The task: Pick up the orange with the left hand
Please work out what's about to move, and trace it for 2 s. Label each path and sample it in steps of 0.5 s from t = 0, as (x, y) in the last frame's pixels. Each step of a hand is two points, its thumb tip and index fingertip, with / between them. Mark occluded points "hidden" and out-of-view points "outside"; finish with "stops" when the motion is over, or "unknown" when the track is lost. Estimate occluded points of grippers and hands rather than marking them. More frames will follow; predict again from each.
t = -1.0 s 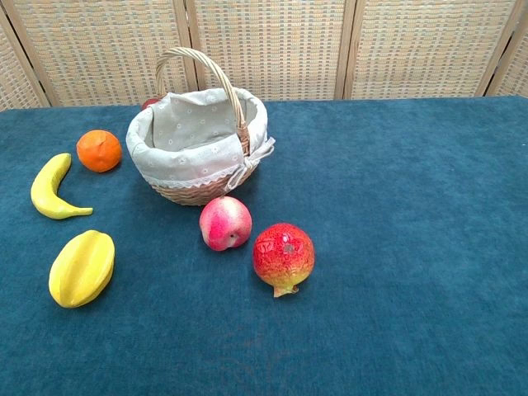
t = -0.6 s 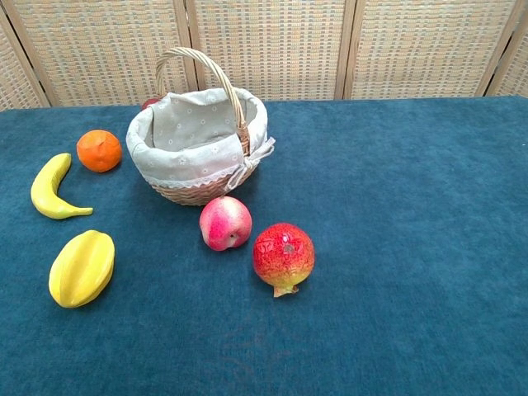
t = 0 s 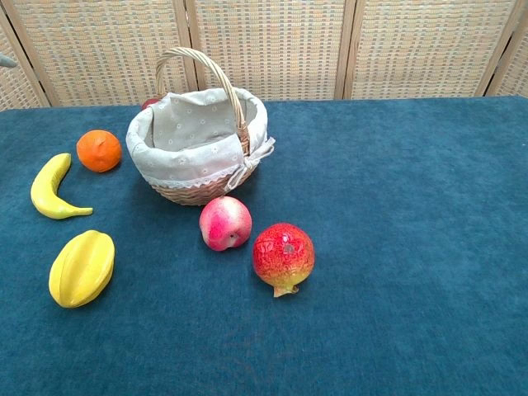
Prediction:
orange: (99, 151) (99, 151) (97, 153) (44, 74) (126, 98)
five-fingered robot hand: (0, 130)/(15, 64) (76, 164)/(93, 102) (98, 167)/(106, 133) (44, 94)/(54, 48) (121, 119)/(138, 70)

